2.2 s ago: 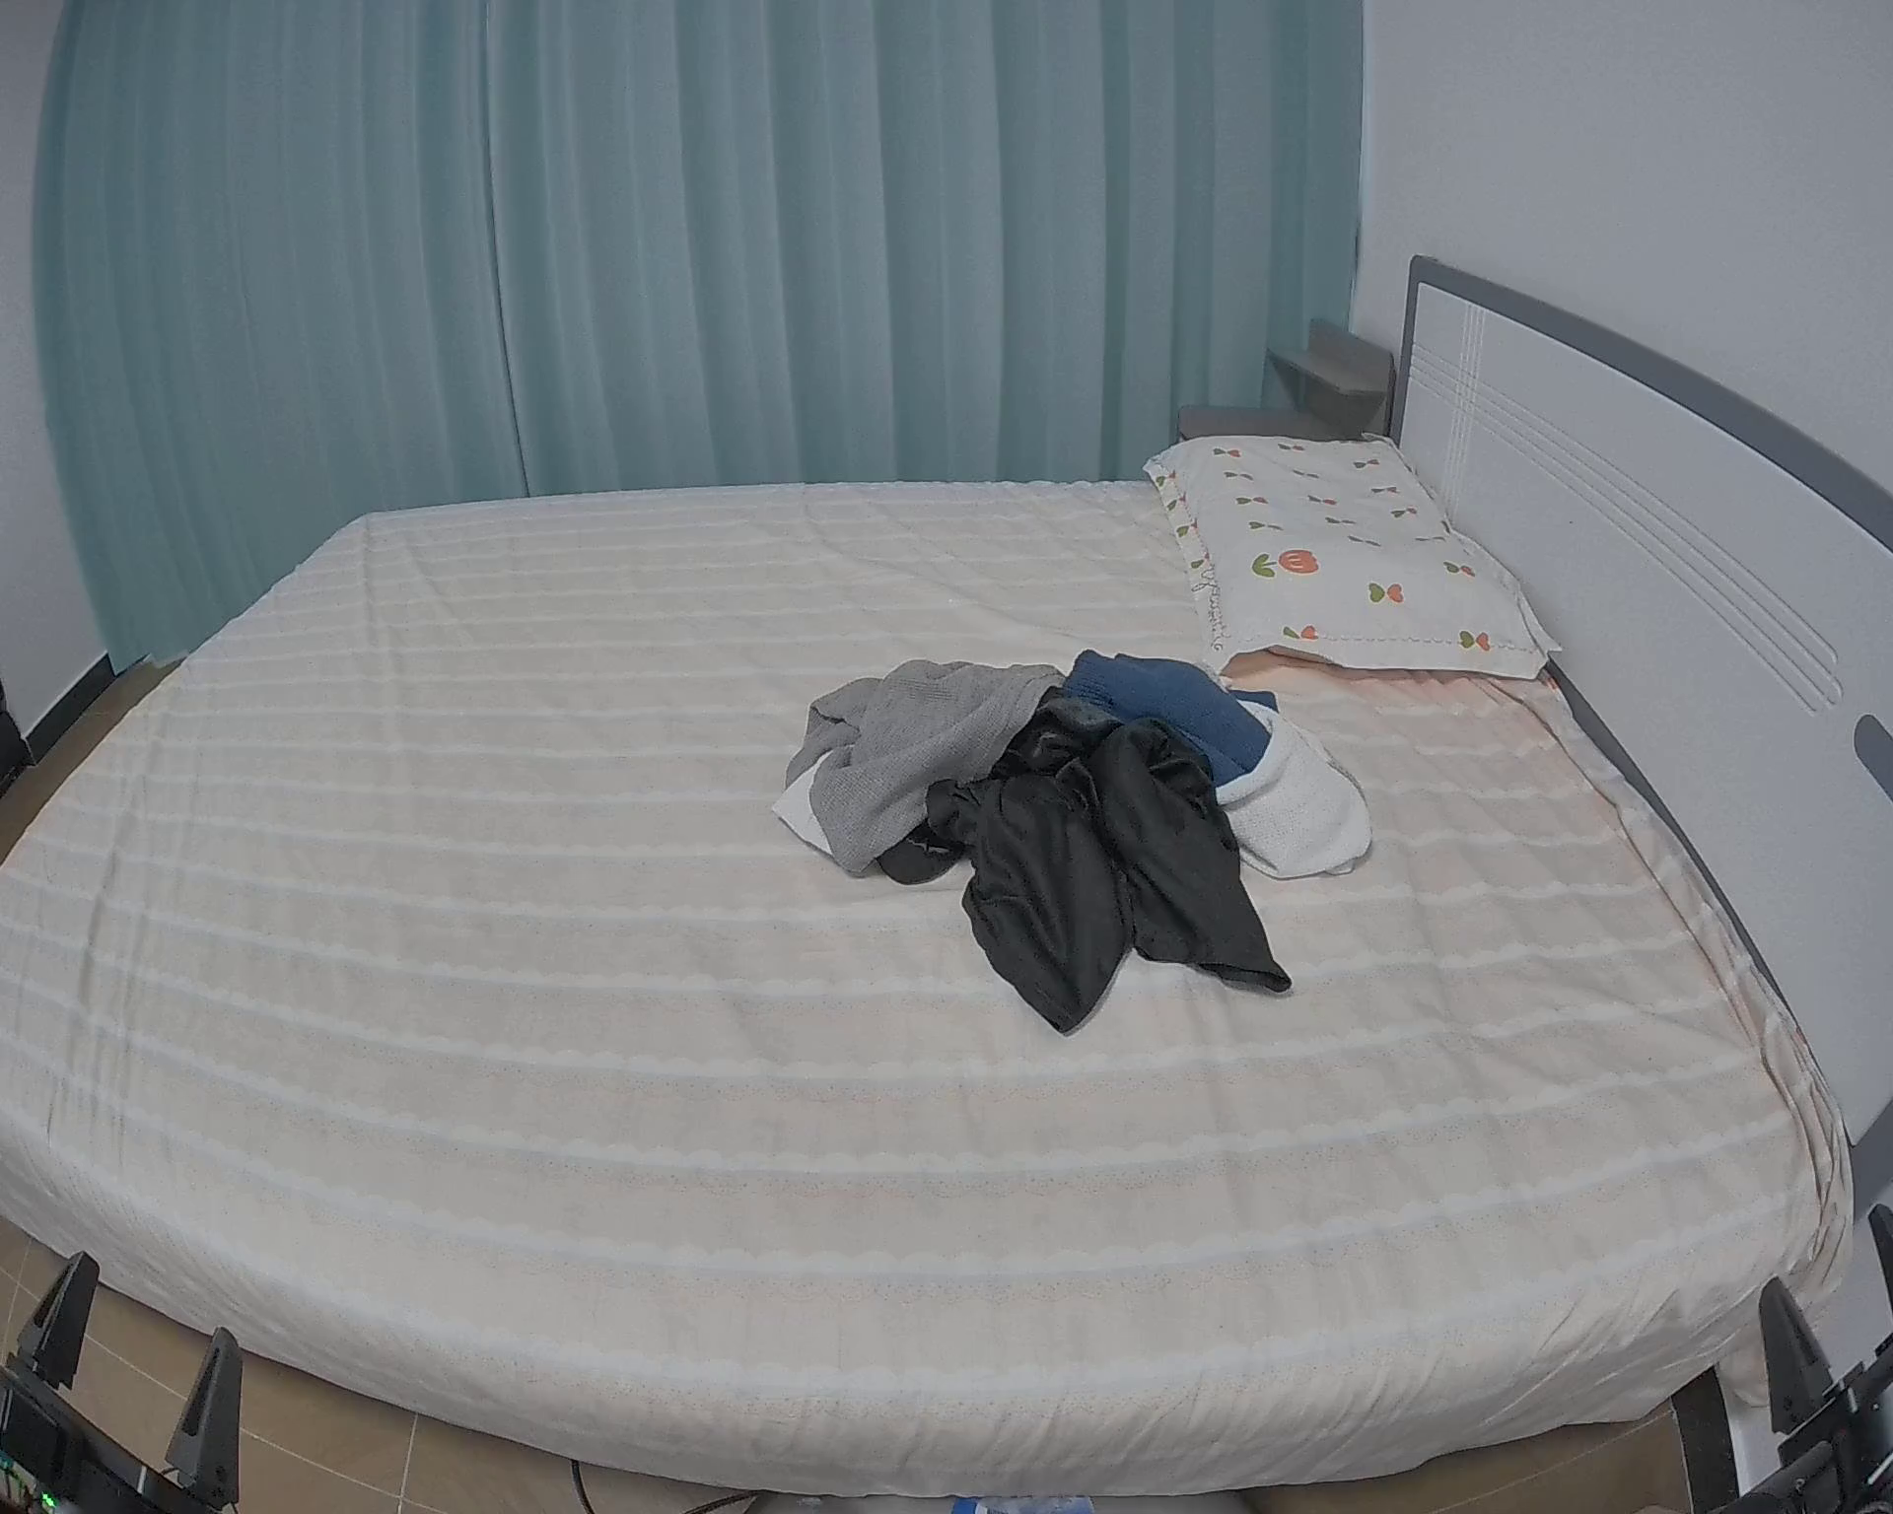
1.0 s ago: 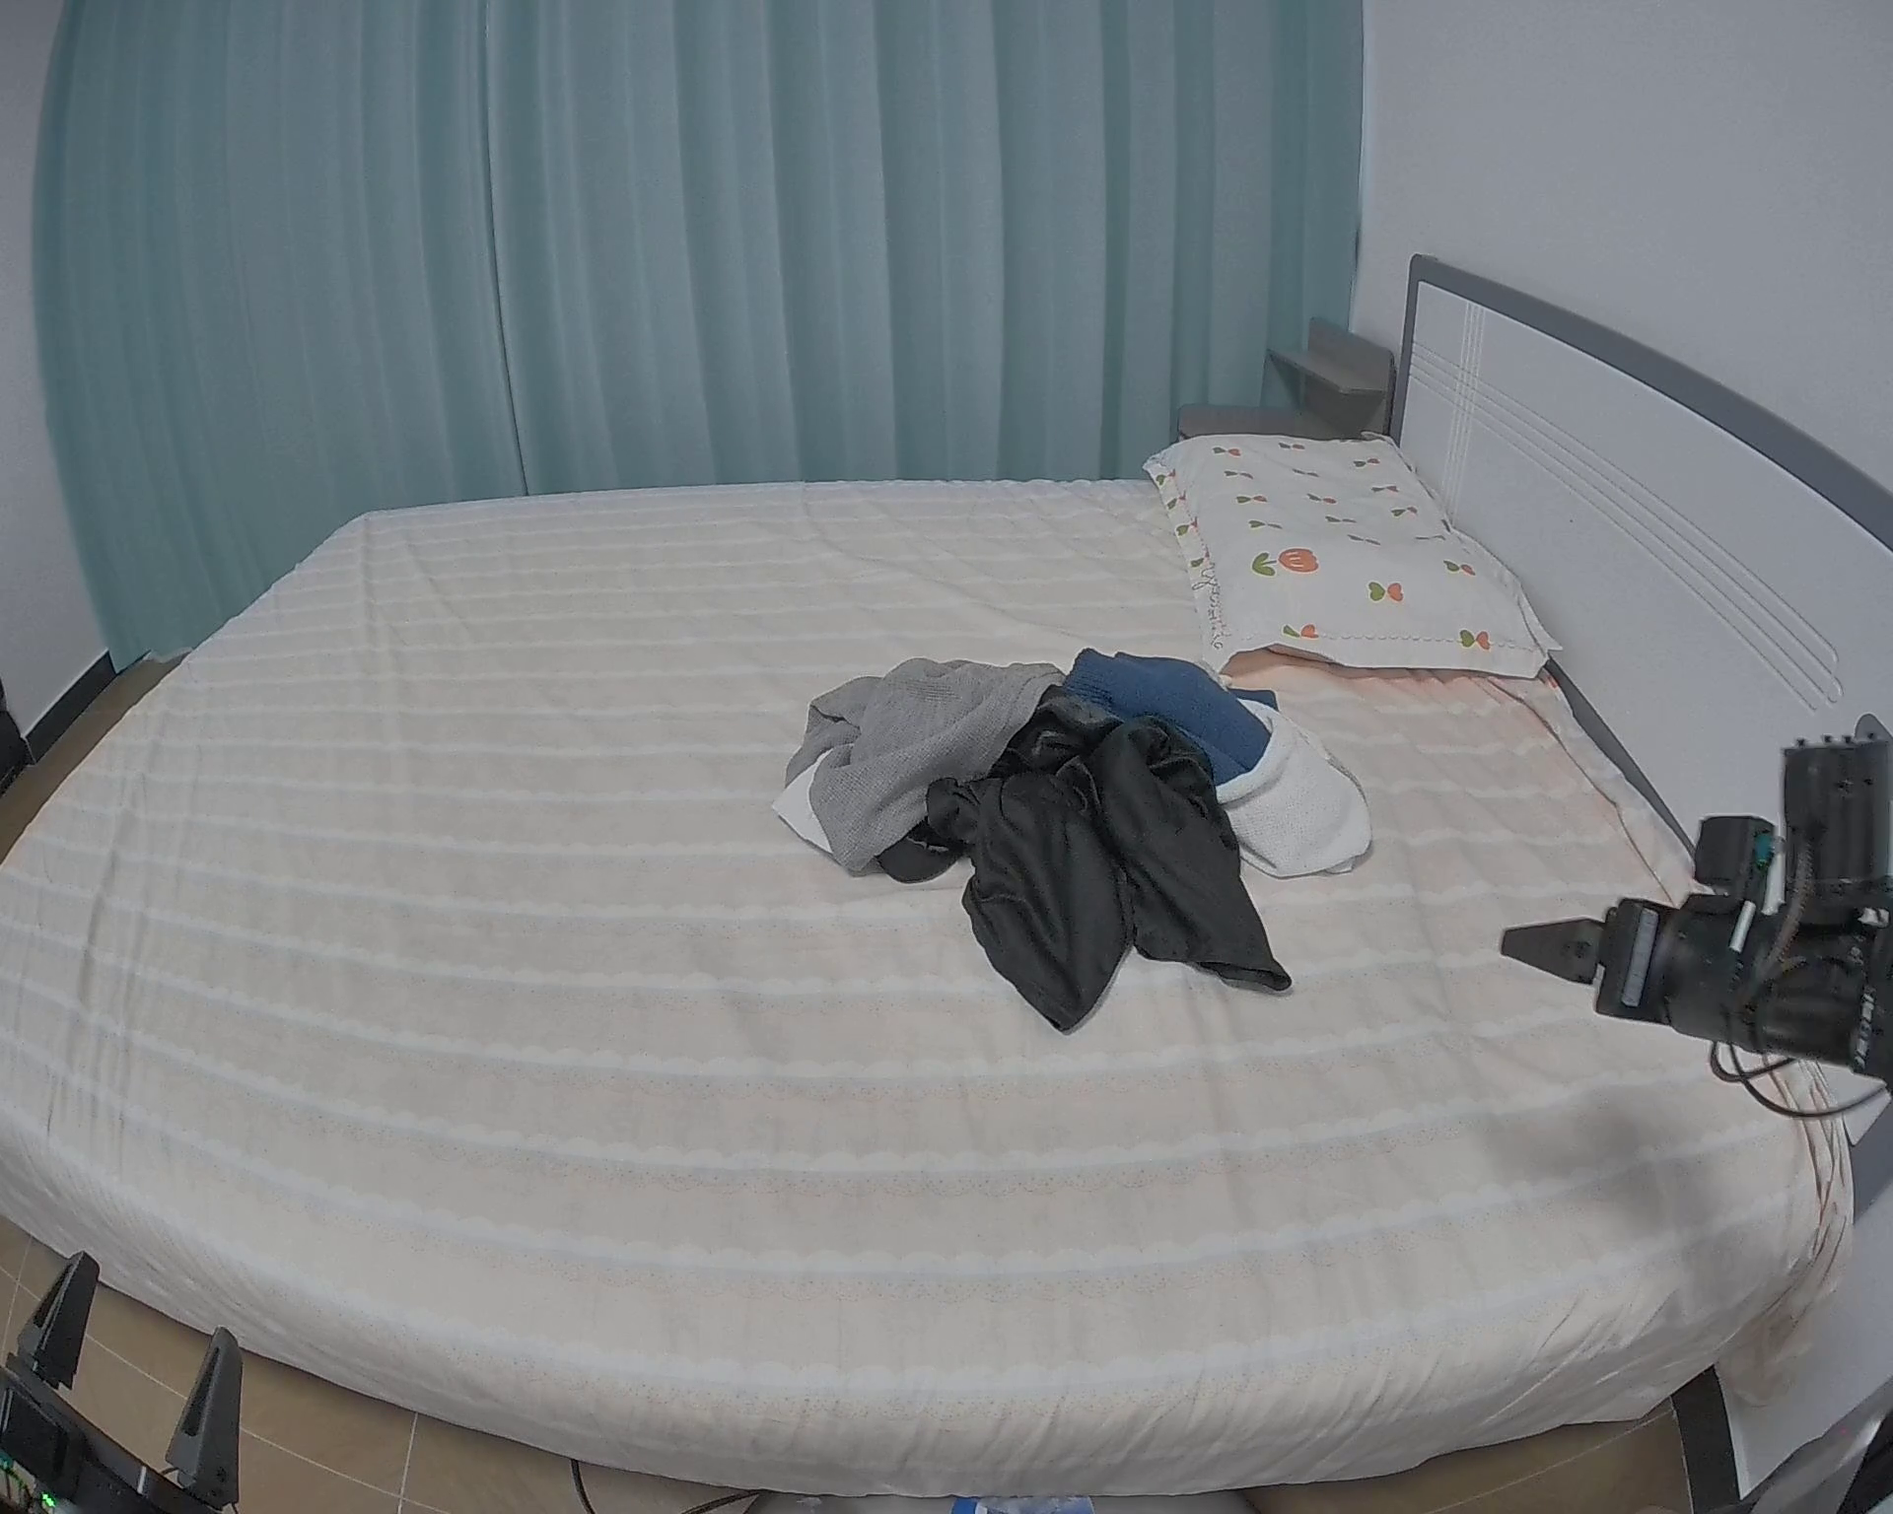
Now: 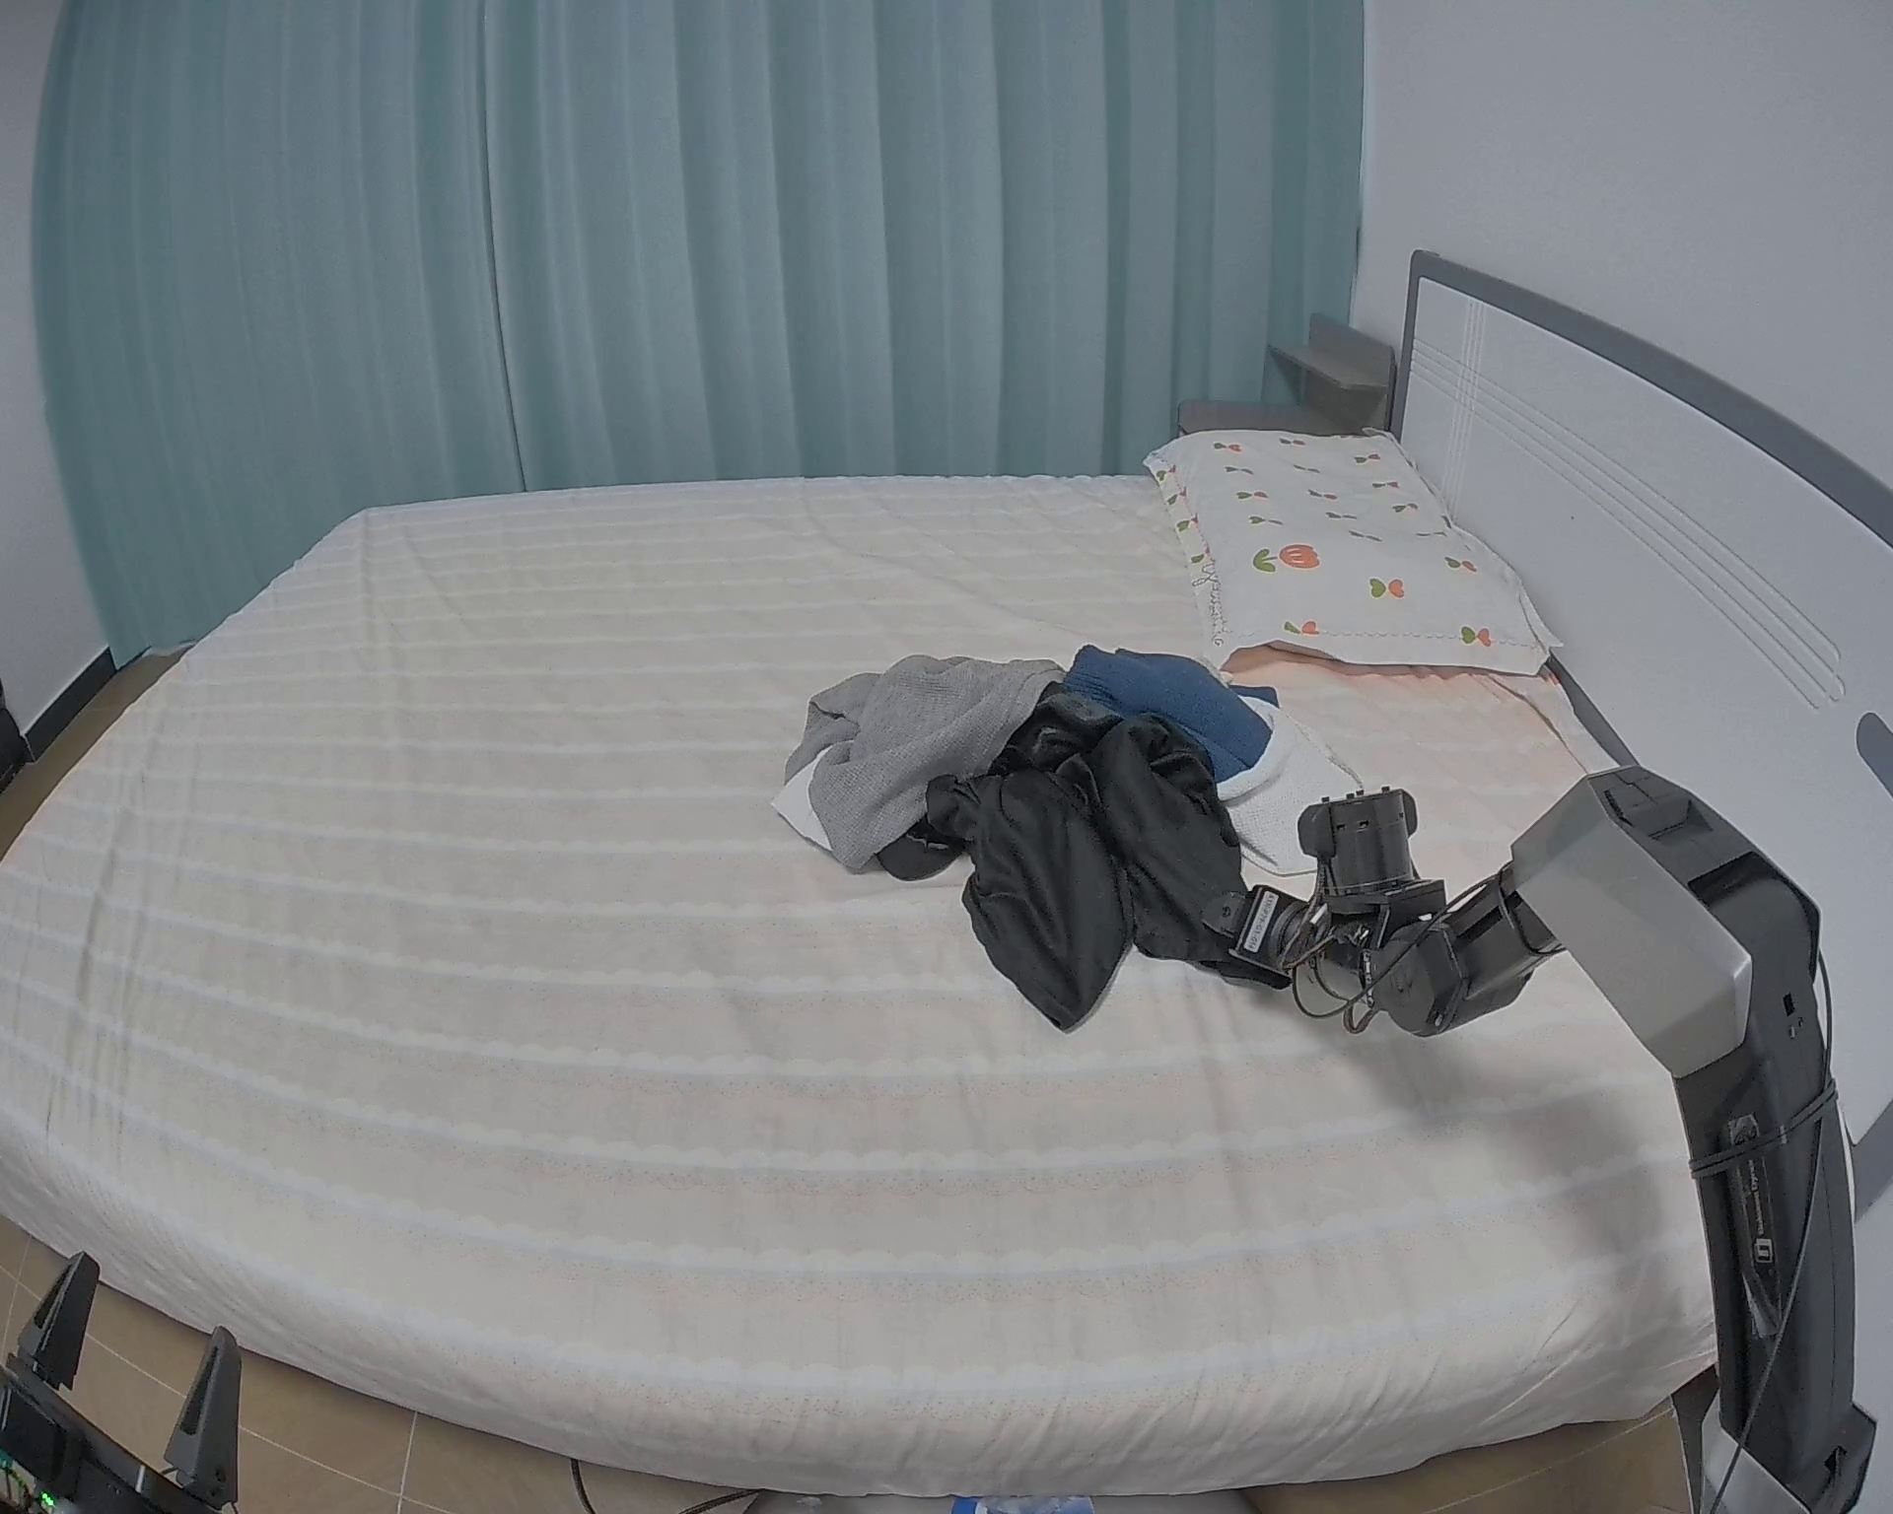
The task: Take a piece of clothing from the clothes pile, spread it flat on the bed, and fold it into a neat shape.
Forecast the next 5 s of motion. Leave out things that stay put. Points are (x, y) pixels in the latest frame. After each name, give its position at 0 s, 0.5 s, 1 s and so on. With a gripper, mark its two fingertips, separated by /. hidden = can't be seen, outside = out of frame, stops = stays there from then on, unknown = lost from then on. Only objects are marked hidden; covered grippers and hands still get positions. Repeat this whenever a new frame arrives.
black T-shirt: (1103, 861) (1105, 858) (1111, 871) (1131, 888) (1173, 895) (1209, 885) (1221, 876) (1220, 872) (1232, 868) (1249, 890) (1246, 912)
robot's left gripper: (95, 1261)/(226, 1334) (95, 1262)/(226, 1334) (94, 1260)/(226, 1334) (89, 1253)/(224, 1332) (21, 1063)/(136, 1149) (312, 971)/(454, 1036) (709, 1015)/(874, 1056) (939, 1042)/(1105, 1049) (961, 1010)/(1115, 994) (964, 1023)/(1109, 1001) (950, 1077)/(1090, 1059)
robot's right gripper: (1216, 901)/(1315, 943) (1241, 936)/(1248, 939) (1268, 960)/(1274, 964) (1342, 891)/(1347, 895) (1401, 763)/(1406, 769) (1447, 670)/(1450, 676) (1453, 641)/(1456, 648) (1399, 610)/(1402, 617) (1447, 586)/(1449, 594) (1519, 549)/(1518, 558) (1463, 637)/(1462, 645)

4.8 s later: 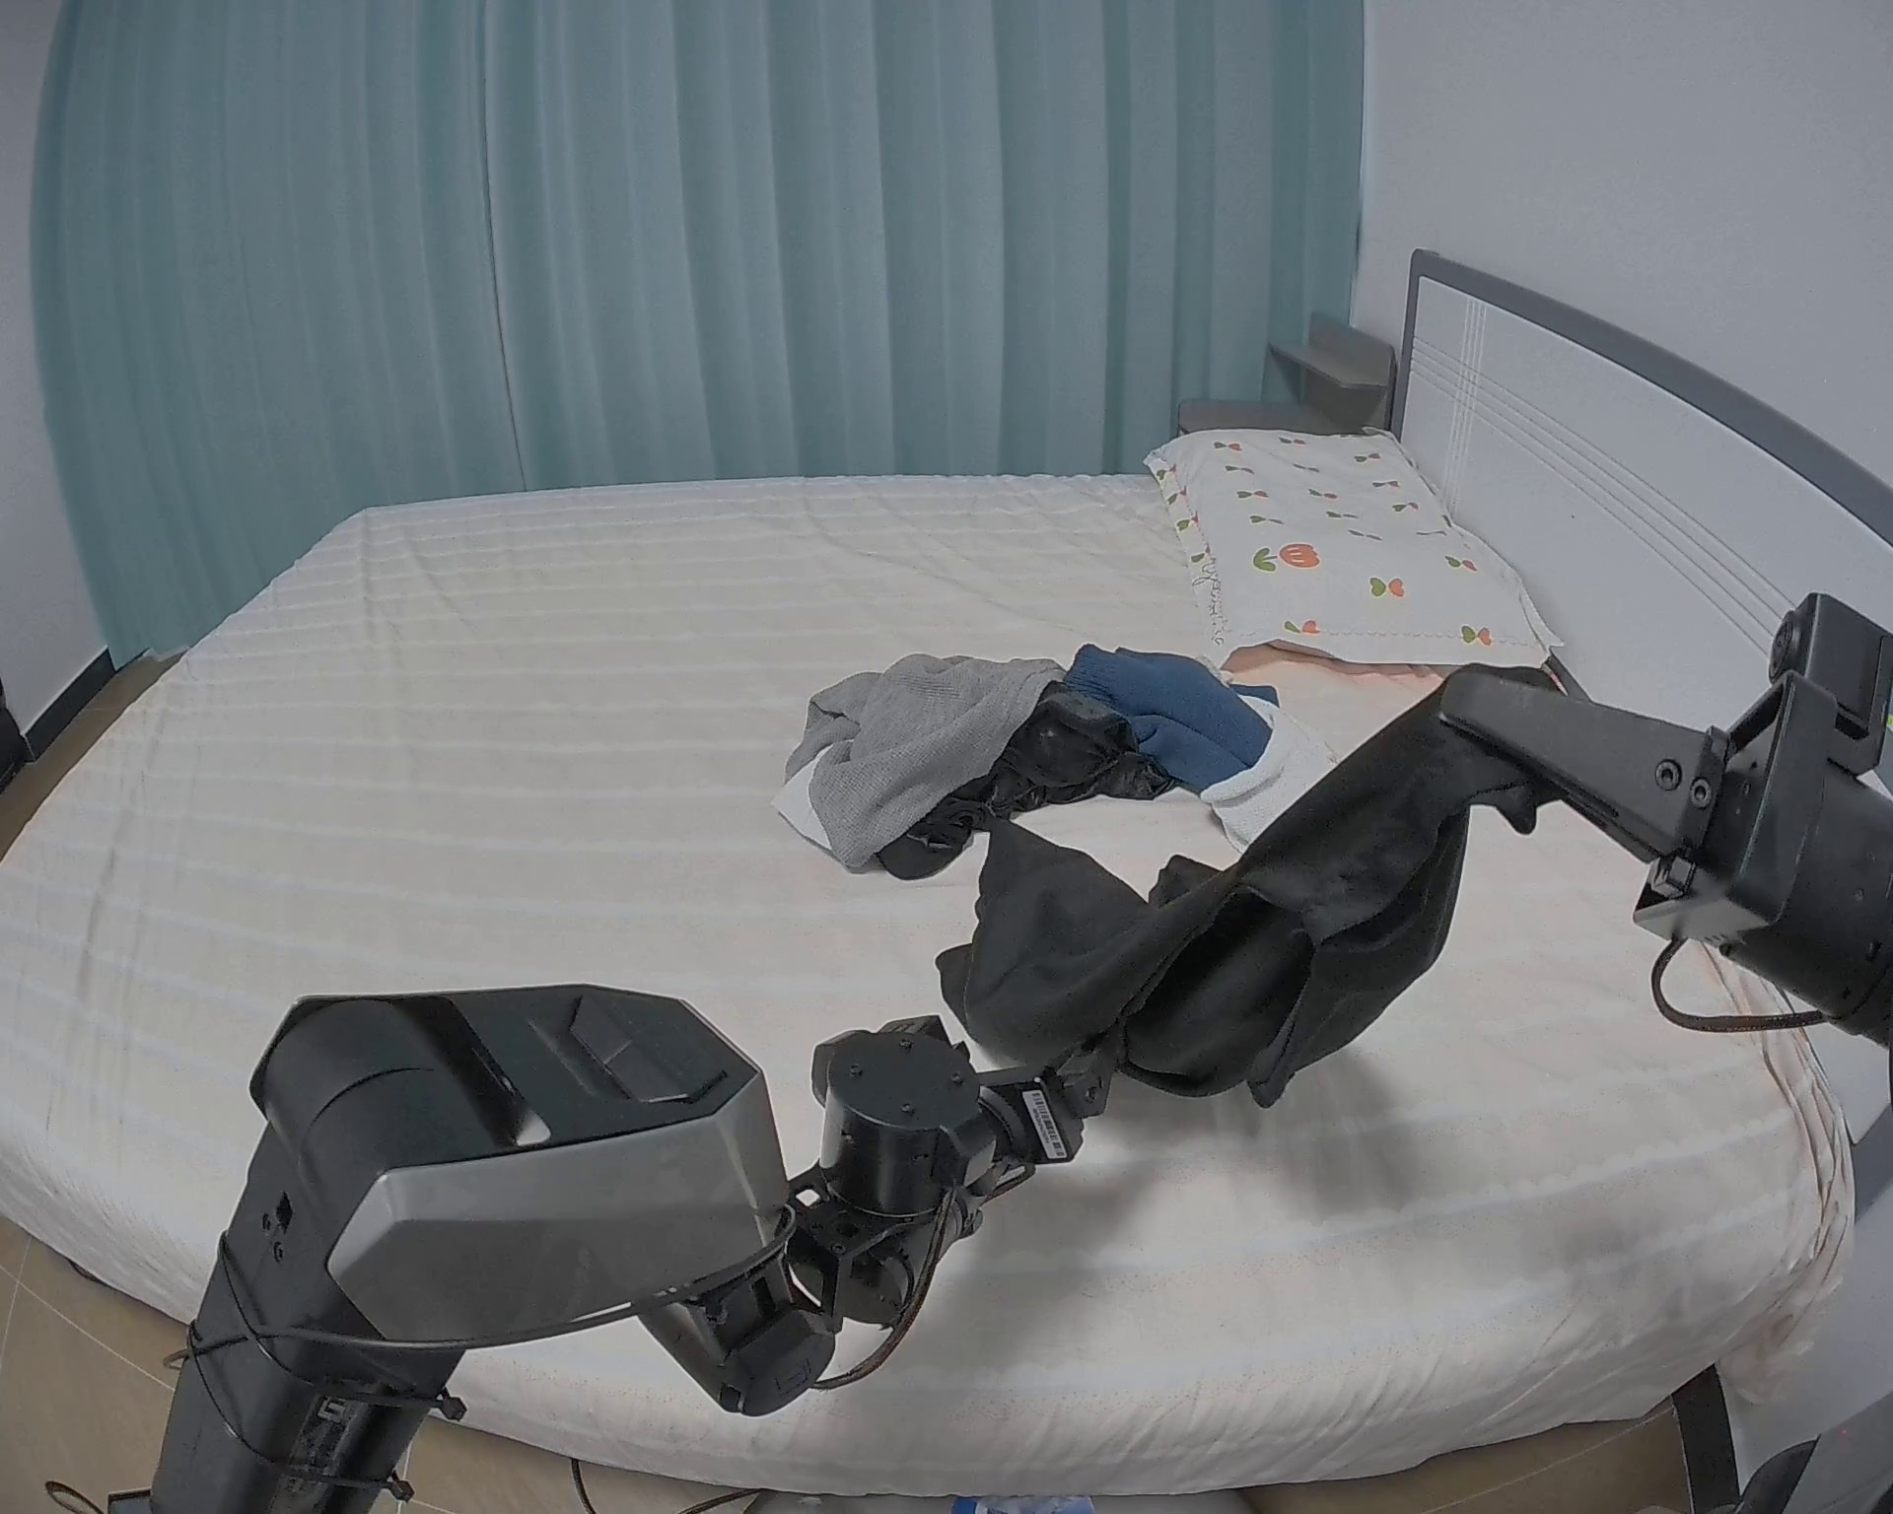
black T-shirt: (1245, 926) (1248, 893) (1273, 887) (1262, 924) (1210, 973) (1128, 988) (1062, 1048) (1054, 1084) (1049, 1064) (1060, 1056) (1090, 1028)
robot's left gripper: (959, 1050)/(1099, 1028) (954, 1076)/(1095, 1060) (980, 1048)/(1114, 1029) (974, 1018)/(982, 1016) (871, 944)/(879, 941) (817, 725)/(824, 718) (845, 919)/(852, 913) (869, 1025)/(876, 1019) (864, 1009)/(871, 1003) (849, 993)/(855, 986) (825, 962)/(831, 955)
robot's right gripper: (1475, 660)/(1474, 667) (1452, 561)/(1450, 571) (1494, 426)/(1489, 439) (1471, 479)/(1469, 491) (1386, 569)/(1389, 577) (1369, 448)/(1373, 455) (1220, 836)/(1226, 840) (1184, 921)/(1191, 924) (1186, 925)/(1193, 928) (1189, 902)/(1196, 905) (1202, 859)/(1208, 862)

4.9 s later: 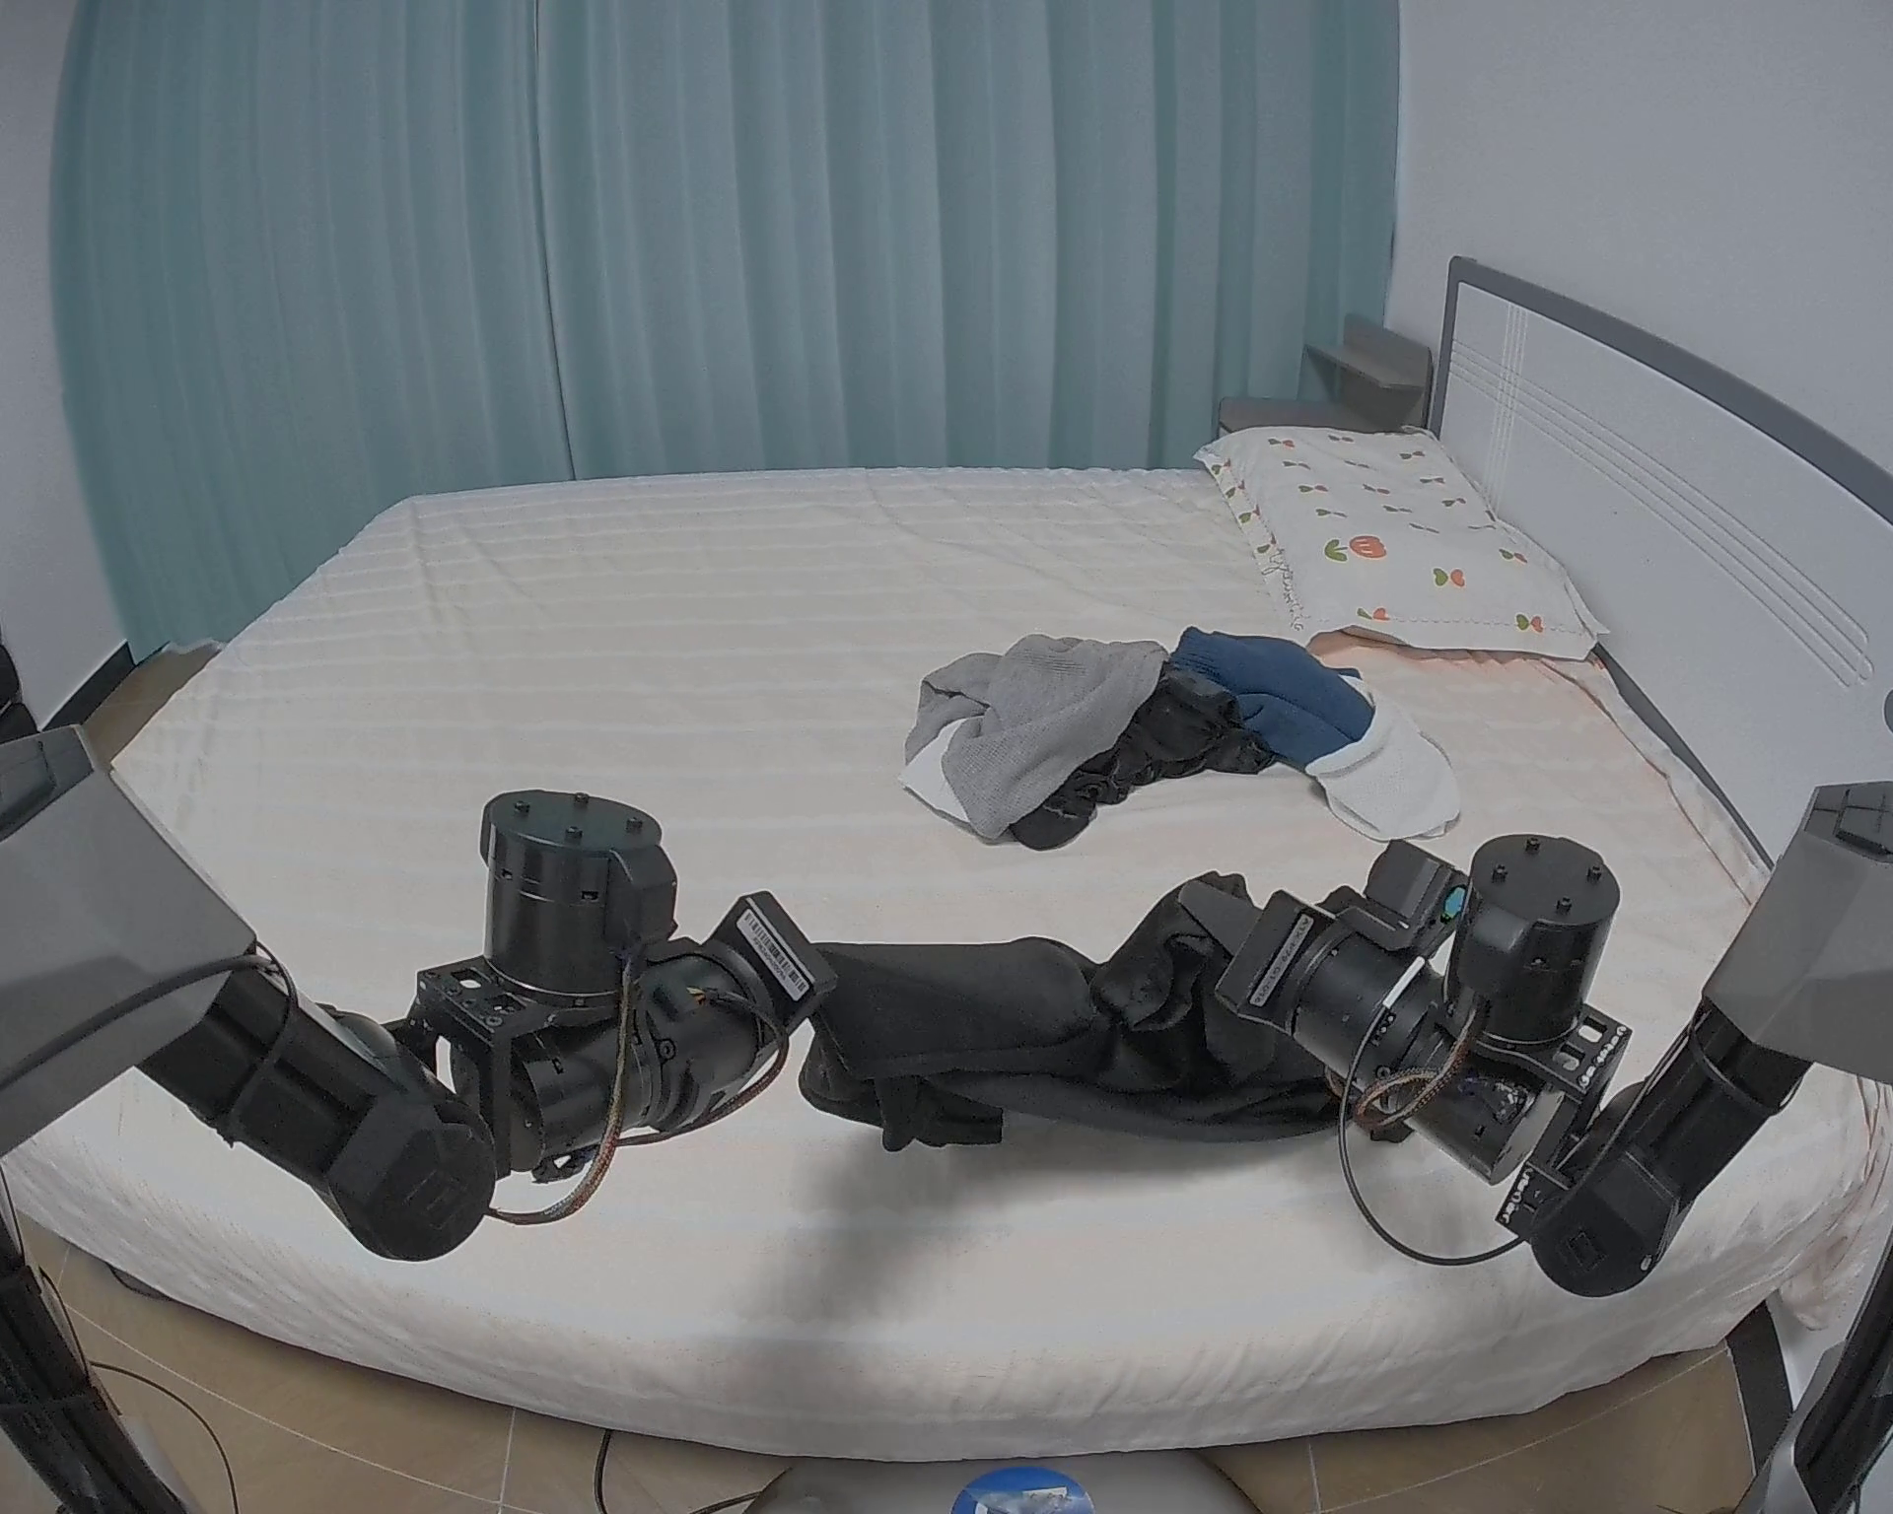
black T-shirt: (1088, 1032) (1094, 1011) (1103, 1008) (1103, 1010) (1106, 1011) (1097, 981) (1044, 899) (1083, 656) (1065, 745) (1035, 923) (1023, 1043)
robot's left gripper: (833, 972)/(839, 966) (814, 943)/(820, 936) (809, 937)/(815, 930) (801, 931)/(808, 924) (808, 943)/(815, 936) (808, 916)/(814, 909) (731, 751)/(737, 742) (643, 490)/(649, 479) (698, 572)/(704, 563) (778, 715)/(783, 707) (811, 832)/(816, 826)
robot's right gripper: (1197, 875)/(1204, 879) (1206, 824)/(1212, 827) (1209, 800)/(1215, 804) (1209, 792)/(1215, 796) (1212, 809)/(1217, 813) (1236, 767)/(1242, 770) (1379, 491)/(1384, 499) (1582, 122)/(1587, 132) (1442, 267)/(1448, 274) (1312, 463)/(1318, 469) (1212, 682)/(1219, 686)

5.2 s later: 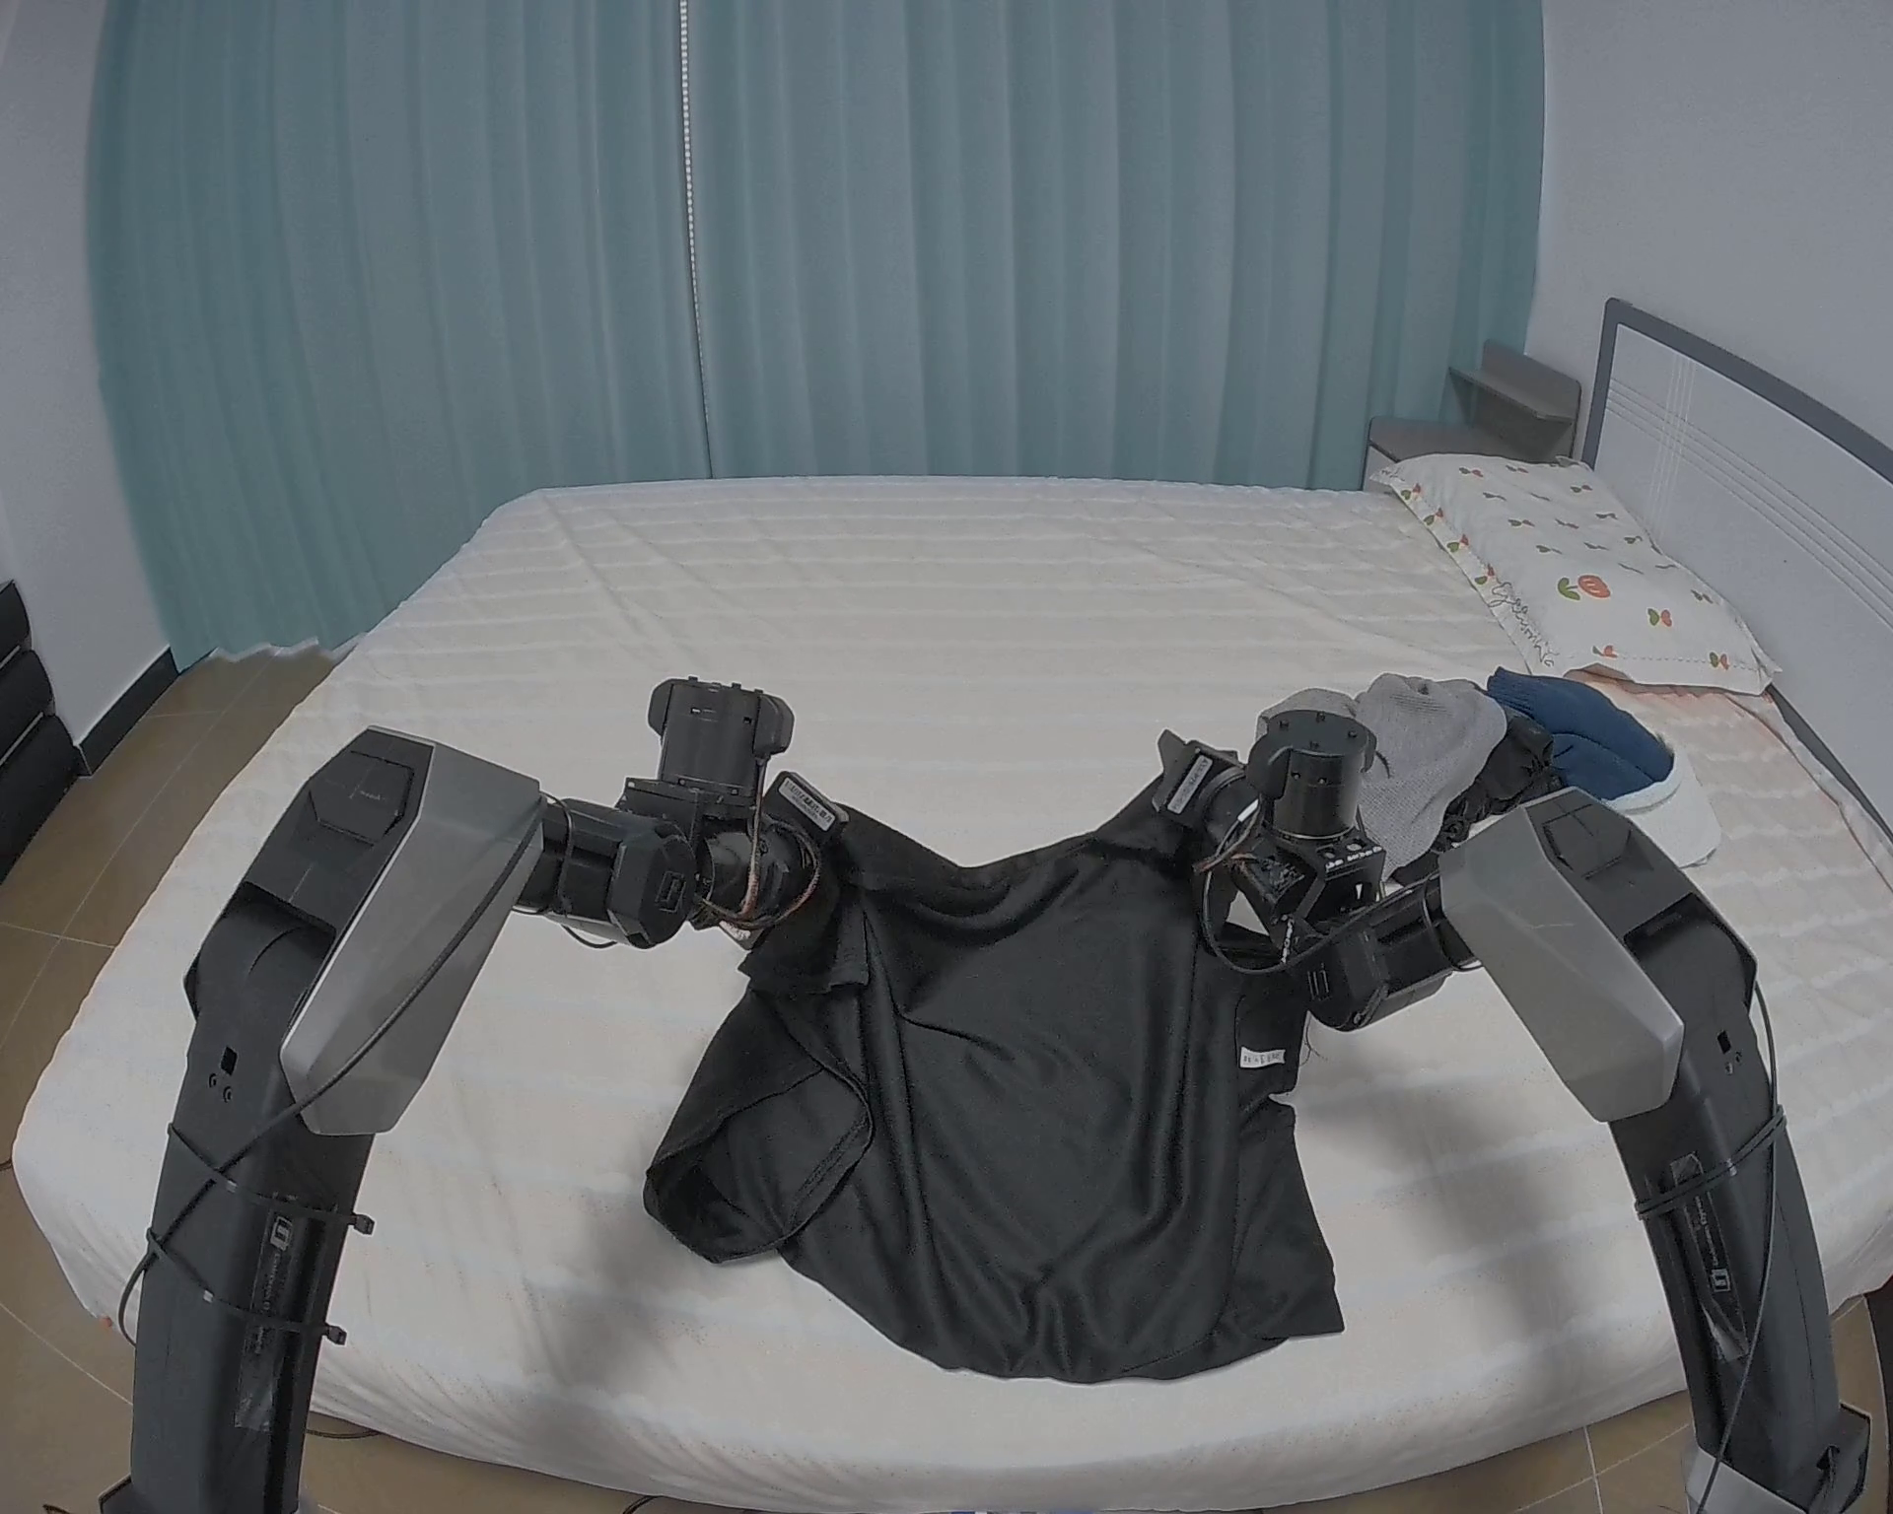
black T-shirt: (1021, 1085) (1021, 1097) (1018, 1093) (1016, 1073) (1012, 1050) (1008, 1050) (988, 1052) (967, 1054) (955, 1055) (951, 1048) (929, 1026)
robot's left gripper: (805, 876)/(832, 839) (722, 949)/(798, 852) (666, 1018)/(749, 921) (651, 1100)/(732, 1001) (660, 1145)/(757, 1058) (665, 1158)/(737, 1109) (644, 1200)/(651, 1198) (498, 1212)/(506, 1211) (463, 1198)/(470, 1196) stops
robot's right gripper: (1175, 726)/(1232, 755) (1198, 784)/(1297, 831) (1252, 927)/(1350, 975) (1248, 1055)/(1340, 1106) (1241, 1081)/(1334, 1131) (1247, 1081)/(1343, 1126) (1258, 1115)/(1361, 1144) (1257, 1143)/(1360, 1168) (1241, 1118)/(1329, 1150) (1283, 1040)/(1288, 1042) (1266, 882)/(1271, 885)

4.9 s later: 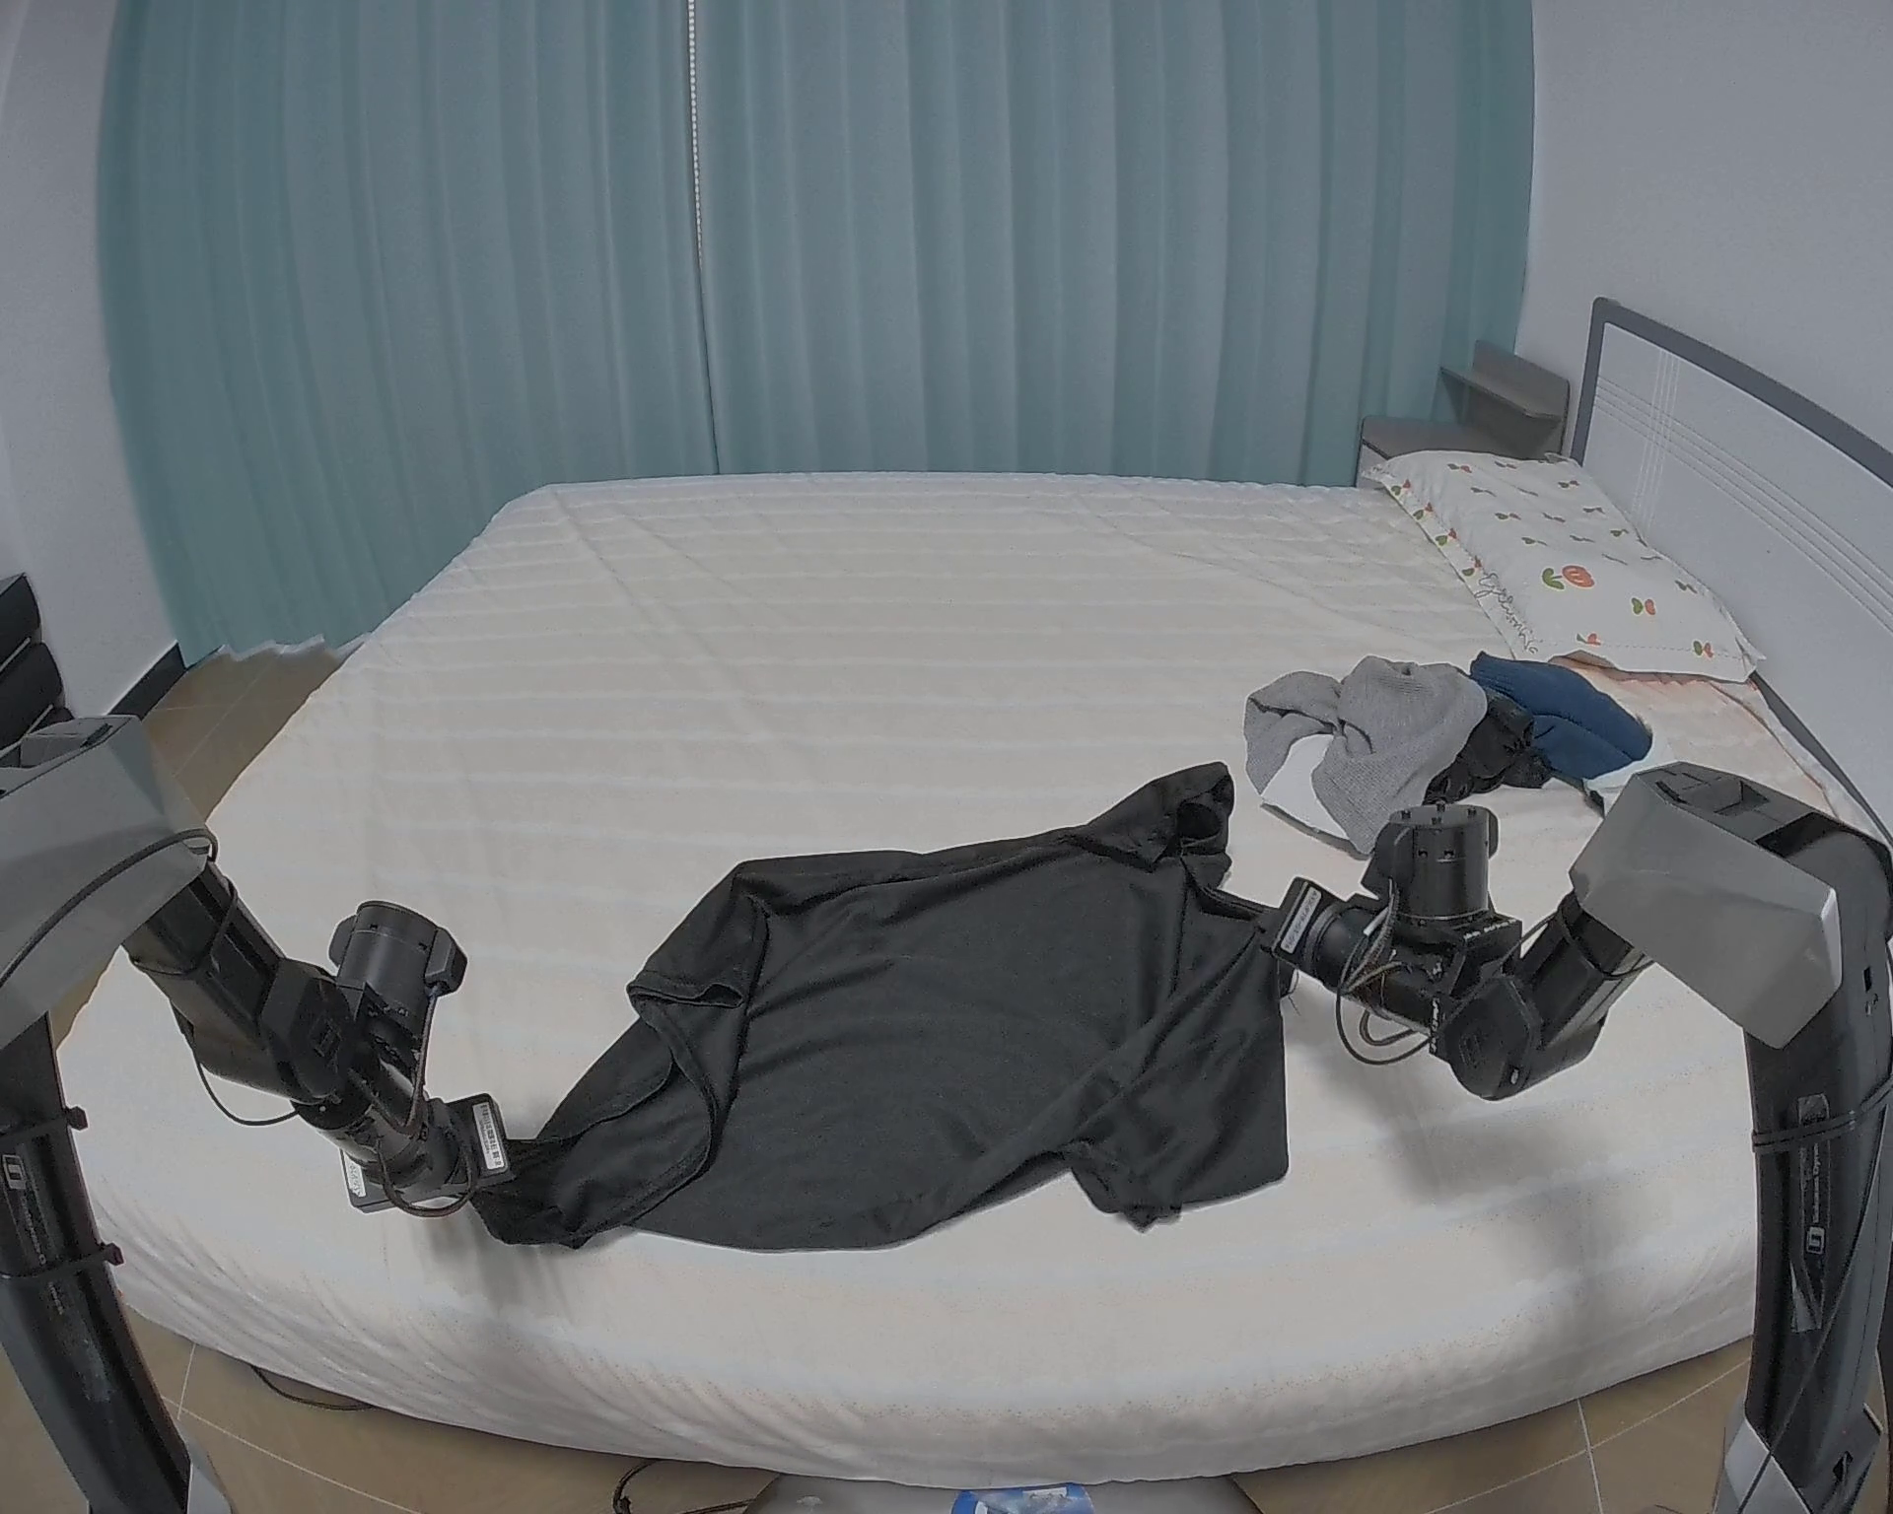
black T-shirt: (932, 1029) (920, 1014) (921, 1013) (924, 1014) (933, 1027) (946, 1048) (965, 1081) (973, 1096) stops
robot's left gripper: (465, 1191)/(472, 1189) (471, 1191)/(478, 1189) (471, 1193)/(478, 1192) (470, 1196)/(478, 1195) (470, 1198)/(477, 1197) (464, 1207)/(471, 1205) (454, 1240)/(461, 1240) (405, 1242)/(523, 1228) (450, 1184)/(571, 1127) (557, 1023)/(659, 934) (657, 1061)/(743, 963)
robot's right gripper: (1271, 906)/(1275, 909) (1232, 871)/(1271, 893) (1222, 936)/(1311, 982) (1197, 1042)/(1291, 1081) (1233, 1117)/(1239, 1119) (1343, 1207)/(1348, 1207) (1415, 1301)/(1421, 1300) (1363, 1274)/(1471, 1271) (1375, 1152)/(1460, 1202) (1354, 1098)/(1428, 1168) (1324, 1109)/(1390, 1188)

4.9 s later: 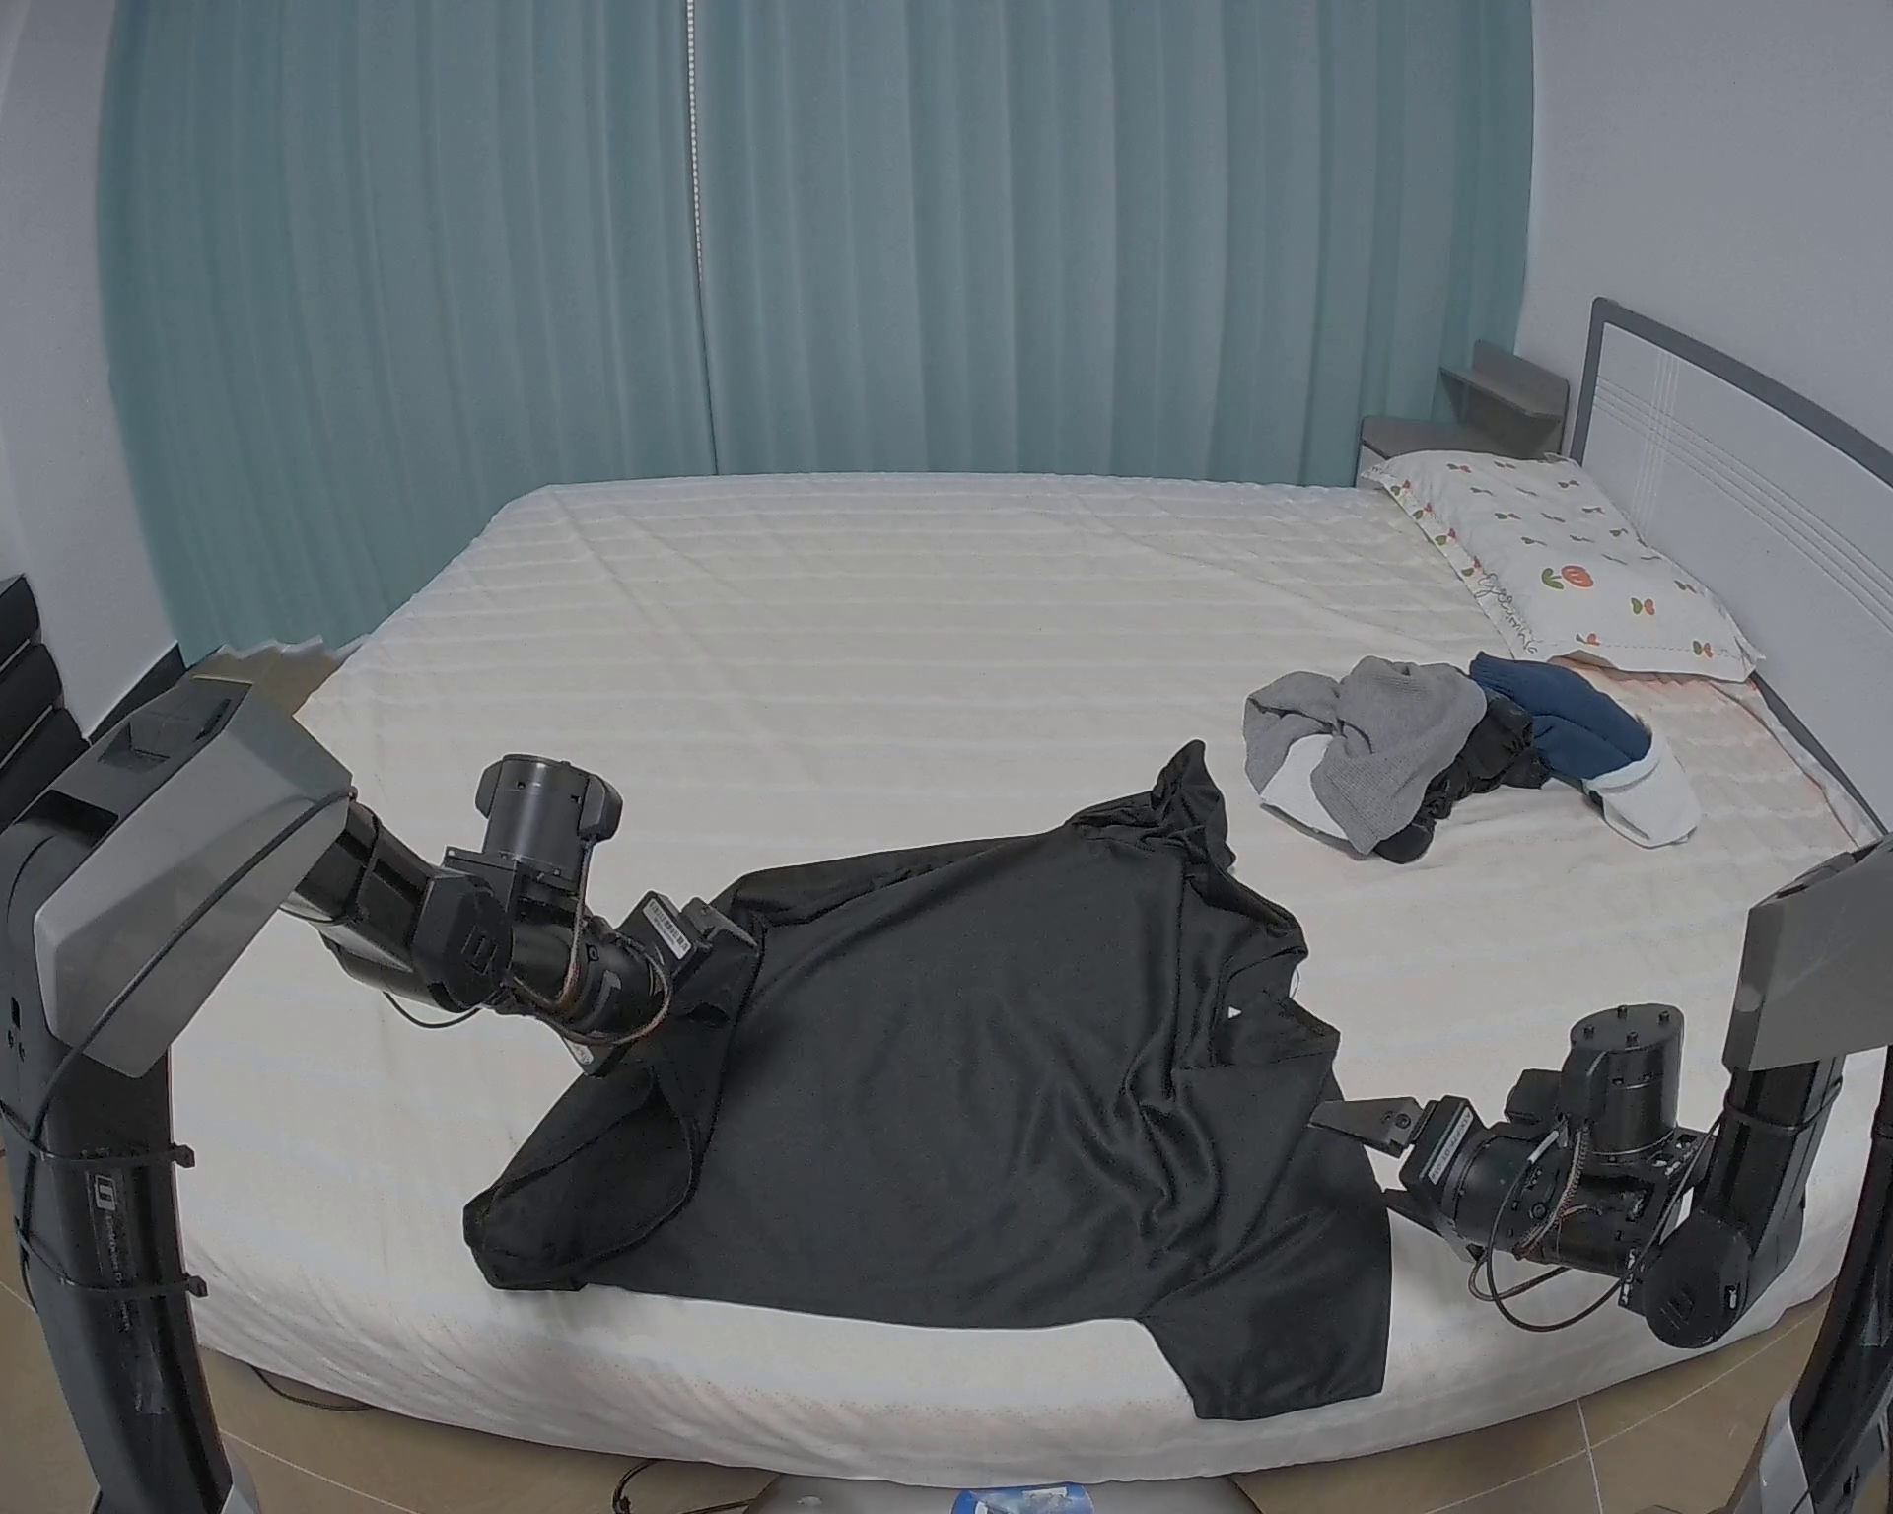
robot's left gripper: (656, 1050)/(743, 951) (663, 1059)/(749, 961) (702, 995)/(792, 900) (720, 1046)/(823, 967) (723, 1026)/(819, 952) (729, 948)/(734, 943) (668, 844)/(672, 838) (603, 803)/(606, 798) (600, 802)/(603, 796) (582, 862)/(629, 765) (555, 912)/(604, 806)

